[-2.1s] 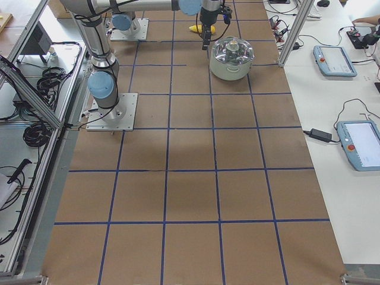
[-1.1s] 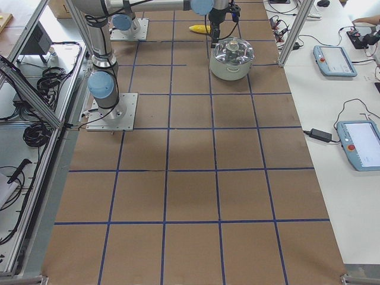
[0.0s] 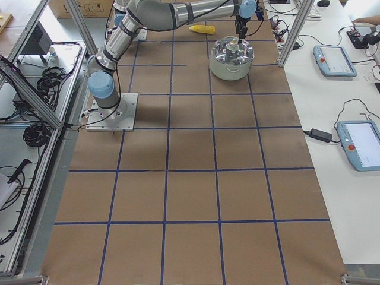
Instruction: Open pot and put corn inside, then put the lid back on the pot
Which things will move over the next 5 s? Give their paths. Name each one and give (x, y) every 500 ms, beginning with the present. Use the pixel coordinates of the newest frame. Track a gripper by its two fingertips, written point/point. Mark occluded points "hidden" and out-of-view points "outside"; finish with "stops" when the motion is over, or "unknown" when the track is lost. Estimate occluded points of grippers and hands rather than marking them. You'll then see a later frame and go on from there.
glass pot lid: (233, 50) (233, 50) (233, 50) (233, 50) (233, 50) (233, 48) (235, 49) (237, 65) (238, 79) (235, 90) (234, 93)
yellow corn cob: (202, 29) (202, 29) (202, 29) (202, 29) (203, 29) (204, 28) (207, 25) (216, 16) (223, 9) hidden hidden
right gripper: (240, 43)/(239, 37) (239, 46)/(237, 39) (237, 49)/(236, 42) (236, 49)/(235, 42) (235, 49)/(234, 42) (236, 45)/(235, 40) (237, 46)/(236, 42) (240, 61)/(239, 57) (241, 76)/(240, 72) (239, 87)/(239, 83) (239, 90)/(238, 85)
left gripper: outside outside (206, 26)/(206, 20) (206, 29)/(206, 24) (206, 31)/(206, 26) (207, 30)/(207, 25) (210, 27)/(210, 22) (220, 18)/(219, 13) (230, 19)/(229, 15) (238, 40)/(238, 36) (235, 51)/(235, 46)

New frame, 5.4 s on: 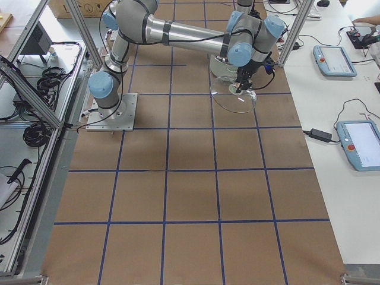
glass pot lid: (233, 94) (233, 94) (234, 92) (235, 87) (237, 66) (237, 54) (236, 52) (234, 50) stops
right gripper: (238, 92)/(237, 87) (238, 91)/(237, 87) (238, 90)/(237, 86) (239, 85)/(238, 80) (240, 63)/(239, 59) (239, 51)/(238, 47) (237, 49)/(237, 45) (236, 47)/(235, 42) stops
left gripper: (233, 58)/(233, 53) (236, 44)/(235, 38) (229, 15)/(229, 9) outside outside outside outside outside outside outside outside

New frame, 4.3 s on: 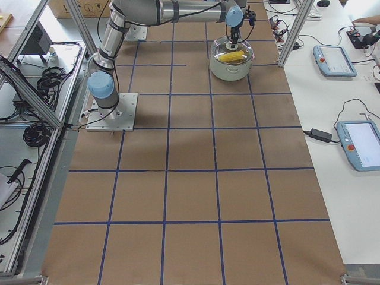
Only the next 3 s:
right gripper: (233, 48)/(233, 43) (234, 48)/(234, 43) (235, 48)/(234, 43) (234, 48)/(234, 42) (232, 49)/(232, 43) (226, 51)/(226, 44) (221, 53)/(221, 46)

